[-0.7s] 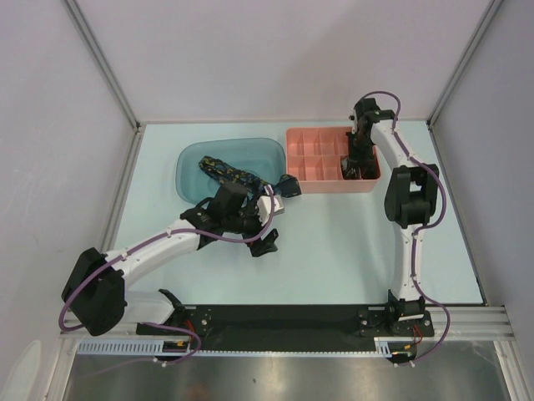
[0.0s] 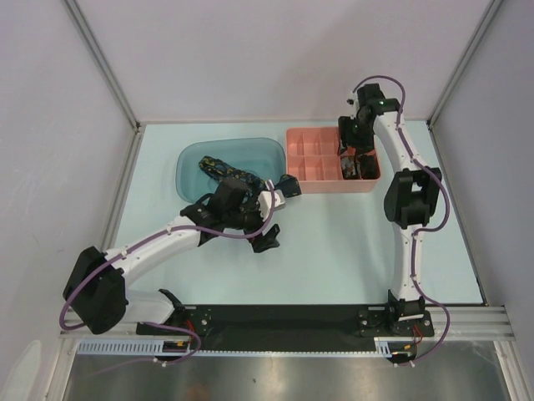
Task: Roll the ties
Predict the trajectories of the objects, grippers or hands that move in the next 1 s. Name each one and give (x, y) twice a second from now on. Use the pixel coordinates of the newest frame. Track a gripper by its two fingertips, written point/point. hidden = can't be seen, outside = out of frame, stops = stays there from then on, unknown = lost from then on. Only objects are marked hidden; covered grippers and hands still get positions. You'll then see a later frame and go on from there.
robot's left gripper: (268, 218)/(278, 243) (269, 160)/(286, 180) (217, 185)/(238, 192)
robot's right gripper: (339, 154)/(355, 155) (347, 121)/(373, 119) (359, 189)/(382, 190)

